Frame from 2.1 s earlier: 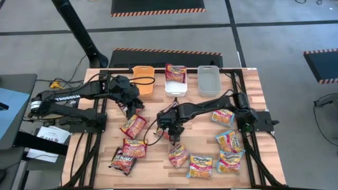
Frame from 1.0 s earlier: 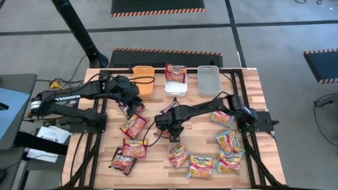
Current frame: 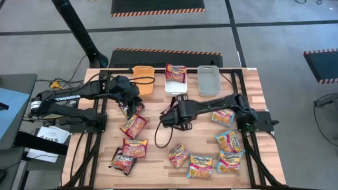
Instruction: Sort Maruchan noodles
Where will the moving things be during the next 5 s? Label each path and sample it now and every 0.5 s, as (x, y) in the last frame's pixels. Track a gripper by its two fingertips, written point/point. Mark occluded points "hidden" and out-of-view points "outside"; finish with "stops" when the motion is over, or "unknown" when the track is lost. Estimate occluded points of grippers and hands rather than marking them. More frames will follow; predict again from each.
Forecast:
black noodle packet: (173, 112) (191, 87) hidden hidden hidden hidden hidden (208, 76) stops
robot's right gripper: (185, 108)/(185, 108) (200, 87)/(200, 87) (213, 74)/(213, 74) (216, 68)/(216, 68) (212, 67)/(212, 67) (210, 68)/(210, 67) (209, 69)/(209, 66) (211, 70)/(211, 67) (211, 66)/(212, 63) (207, 70)/(208, 67) (202, 79)/(204, 76)

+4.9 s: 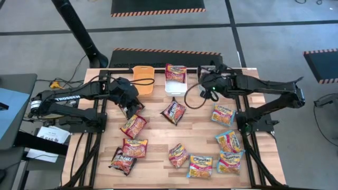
red Maruchan noodle packet: (134, 126) (134, 126) (134, 126) (134, 126) (134, 126) (134, 126) (134, 126) (134, 126) (134, 126) (138, 127) (143, 128)
robot's left gripper: (140, 105)/(142, 109) (140, 111)/(141, 116) (140, 110)/(141, 115) (141, 110)/(141, 114) (136, 113)/(138, 117) (130, 120)/(132, 124) (132, 123)/(134, 127) (134, 126)/(136, 130) (135, 128)/(136, 130) (138, 130)/(138, 130) (145, 133)/(145, 133)
robot's right gripper: (203, 77)/(205, 73) (198, 98)/(199, 94) (203, 127)/(204, 124) (205, 138)/(205, 134) (200, 134)/(201, 131) (199, 131)/(200, 127) (199, 130)/(200, 127) (199, 130)/(200, 126) (199, 130)/(200, 126) (198, 129)/(199, 126) (198, 125)/(199, 122)

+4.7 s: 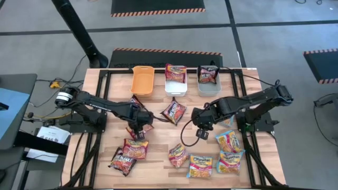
red Maruchan noodle packet: (140, 128) (145, 128) (150, 129) (150, 129) (158, 132) (158, 133) (158, 135) stops
robot's left gripper: (140, 131)/(140, 131) (147, 133)/(147, 133) (150, 132)/(150, 132) (151, 132)/(151, 132) (158, 132)/(158, 132) (157, 133)/(157, 133) (157, 135)/(157, 135) (158, 134)/(158, 134) (158, 134)/(158, 134) (157, 133)/(157, 133) (145, 137)/(145, 137)
robot's right gripper: (198, 127)/(199, 124) (197, 123)/(198, 120) (194, 120)/(196, 117) (194, 120)/(196, 117) (194, 119)/(195, 116) (194, 126)/(195, 123) (186, 133)/(185, 129) (185, 137)/(185, 133) (186, 125)/(186, 123) (186, 127)/(186, 125) (174, 130)/(175, 129)

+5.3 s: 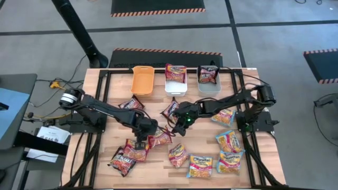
red Maruchan noodle packet: (160, 137) (160, 138) (161, 138) (166, 136) (167, 136) (169, 136) (170, 137) (169, 137) (168, 121) (169, 93) (170, 76)
robot's left gripper: (146, 140)/(146, 140) (149, 138)/(149, 138) (151, 139)/(151, 139) (157, 138)/(157, 138) (162, 136)/(162, 136) (164, 139)/(164, 139) (165, 138)/(165, 138) (159, 130)/(159, 130) (152, 120)/(152, 120) (146, 116)/(146, 116) (145, 116)/(145, 116)
robot's right gripper: (171, 133)/(172, 131) (170, 135)/(172, 132) (169, 135)/(172, 132) (170, 133)/(173, 131) (170, 133)/(174, 131) (170, 134)/(174, 132) (172, 132)/(172, 132) (172, 132)/(173, 132) (174, 116)/(174, 116) (176, 88)/(176, 88) (177, 71)/(177, 71)

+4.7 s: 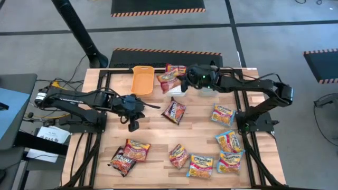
red Maruchan noodle packet: (170, 81) (170, 73) (175, 74) (175, 75) (175, 76) (175, 77) stops
robot's right gripper: (176, 77)/(176, 77) (177, 71)/(177, 71) (180, 72)/(180, 72) (181, 73)/(181, 73) (179, 75)/(180, 74) (178, 74)/(181, 74) (176, 73)/(179, 71) (176, 76)/(178, 74) (179, 79)/(182, 77) (180, 81)/(182, 78) (179, 84)/(182, 82)

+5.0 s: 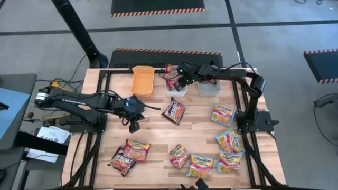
robot's right gripper: (179, 83)/(182, 81) (177, 82)/(180, 80) (174, 84)/(177, 81) (170, 86)/(173, 84) (171, 92)/(172, 89) (173, 86)/(175, 84) (172, 81)/(175, 79) stops

